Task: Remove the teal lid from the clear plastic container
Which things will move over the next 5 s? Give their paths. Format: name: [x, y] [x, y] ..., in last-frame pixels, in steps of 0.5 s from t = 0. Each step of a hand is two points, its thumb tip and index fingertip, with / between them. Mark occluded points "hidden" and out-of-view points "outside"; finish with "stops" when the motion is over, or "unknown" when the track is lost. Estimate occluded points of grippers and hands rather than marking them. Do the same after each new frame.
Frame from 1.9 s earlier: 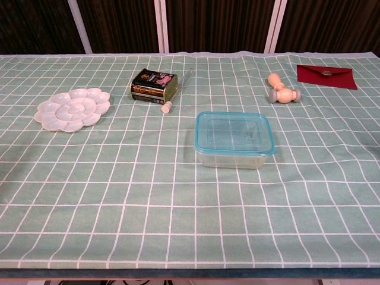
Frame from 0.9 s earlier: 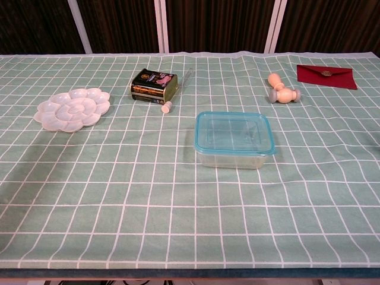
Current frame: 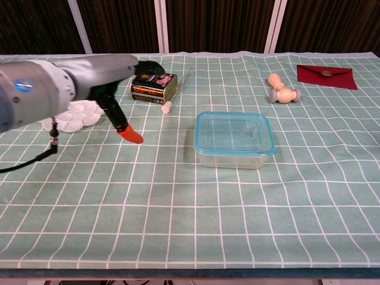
teal plastic lid: [235, 133] [235, 133] [236, 132] [245, 126] [208, 120] [197, 134] [204, 145] [213, 152] [218, 158] [219, 157] [216, 153]
clear plastic container: [233, 142] [233, 142] [234, 141] [243, 136] [206, 130] [196, 144] [202, 155] [211, 162] [216, 169] [217, 168] [214, 165]
left robot hand: [142, 141]/[164, 73] [207, 157]/[220, 95] [234, 168]/[245, 109] [248, 160]/[256, 106] [206, 154]/[230, 102] [193, 168]/[226, 117] [197, 179]/[234, 128] [206, 187]/[244, 136] [211, 194]/[249, 141] [212, 193]/[250, 140] [210, 190]/[247, 138]
right robot hand: outside outside outside outside outside [341, 178]/[330, 90] [271, 186]/[266, 99] [245, 188]/[246, 106] [240, 190]/[244, 109] [242, 187]/[249, 108] [245, 185]/[253, 107]

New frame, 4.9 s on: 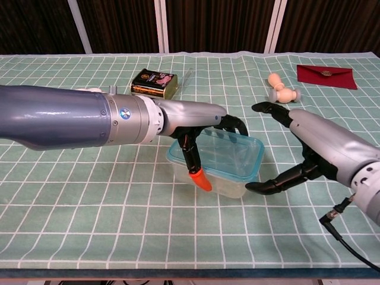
teal plastic lid: [216, 153] [215, 154] [214, 153] [214, 151] [213, 153] [213, 152] [216, 150] [214, 150] [214, 147] [214, 143] [216, 138]
clear plastic container: [214, 164] [214, 166] [213, 167] [213, 166] [213, 168] [213, 169] [215, 170] [214, 172] [214, 170] [214, 169] [216, 165]
left robot hand: [210, 190]/[247, 137] [209, 192]/[245, 139] [208, 192]/[244, 140] [208, 193]/[247, 137] [208, 196]/[249, 137] [209, 197]/[250, 136] [213, 196]/[255, 132] [210, 198]/[254, 134] [207, 193]/[252, 129] [205, 188]/[250, 124] [205, 180]/[248, 119]
right robot hand: [246, 186]/[252, 107] [244, 182]/[254, 105] [242, 176]/[255, 100] [241, 172]/[256, 94] [239, 172]/[255, 95] [236, 169]/[252, 93] [233, 167]/[242, 115] [239, 158]/[242, 120] [246, 153]/[244, 130] [250, 146]/[244, 134] [250, 139]/[243, 132]

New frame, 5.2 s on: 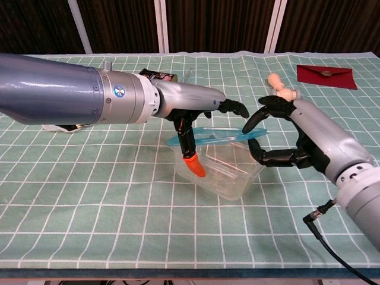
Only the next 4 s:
teal plastic lid: [217, 137] [233, 133] [241, 137] [254, 131] [269, 123] [274, 131] [266, 143] stops
clear plastic container: [217, 163] [215, 167] [200, 175] [179, 195] [165, 205] stops
left robot hand: [204, 176]/[248, 116] [198, 159]/[246, 99] [187, 144]/[237, 80] [181, 139]/[233, 73] [157, 131]/[210, 63] [110, 109]/[160, 33] [78, 95]/[126, 13] outside outside
right robot hand: [251, 138]/[244, 132] [256, 134]/[250, 133] [259, 113]/[256, 121] [268, 101]/[266, 108] [280, 93]/[278, 99] [301, 90]/[307, 74] [316, 84]/[334, 37] outside outside

